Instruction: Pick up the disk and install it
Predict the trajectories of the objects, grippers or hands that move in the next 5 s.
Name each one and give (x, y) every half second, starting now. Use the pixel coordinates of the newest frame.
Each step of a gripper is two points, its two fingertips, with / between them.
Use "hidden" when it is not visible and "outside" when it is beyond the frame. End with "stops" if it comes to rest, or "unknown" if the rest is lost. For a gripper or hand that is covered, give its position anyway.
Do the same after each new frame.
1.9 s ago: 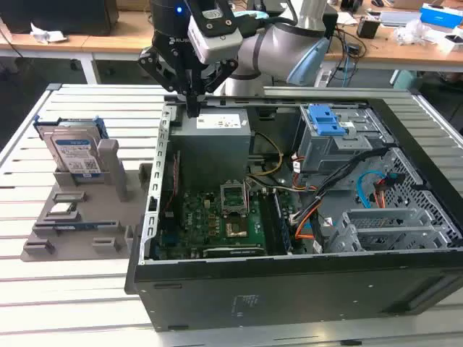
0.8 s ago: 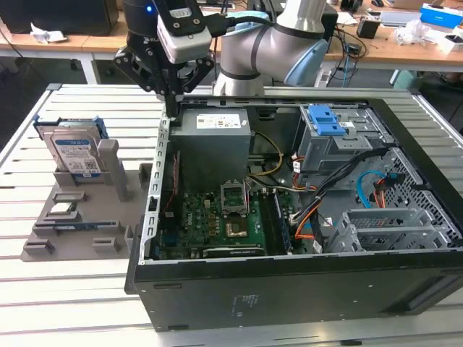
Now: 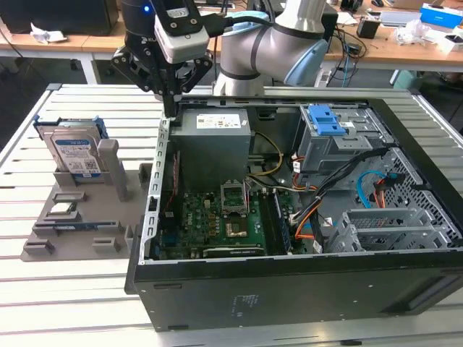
gripper: (165, 115)/(165, 115) (162, 115)/(162, 115) (153, 115)/(153, 115) (146, 115)/(146, 115) (141, 115)/(141, 115) (136, 115)/(136, 115) (130, 115)/(130, 115) (125, 115)/(124, 115) (120, 115)/(120, 115) (114, 115)/(114, 115) (108, 115)/(108, 115)

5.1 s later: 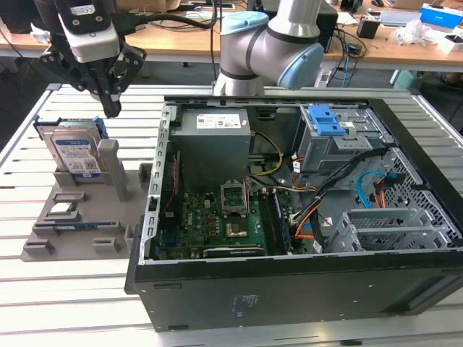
gripper: (107, 115)/(107, 115) (101, 115)/(101, 115) (97, 115)/(97, 115) (93, 115)/(93, 115) (87, 115)/(87, 115) (79, 115)/(79, 115) (73, 115)/(73, 115) (67, 115)/(66, 115) (60, 115)/(60, 115) (55, 115)/(55, 115) (49, 115)/(49, 115)

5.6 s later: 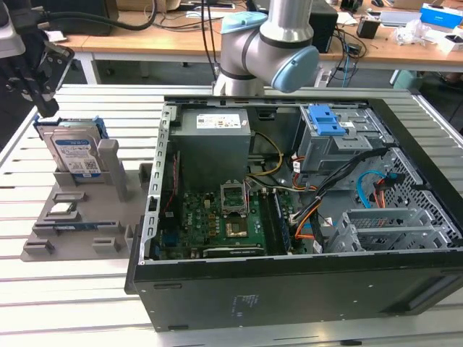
gripper: (41, 115)/(41, 115) (35, 115)/(35, 115) (28, 115)/(27, 115) (21, 115)/(21, 115) (15, 115)/(15, 115) (9, 115)/(9, 115) stops

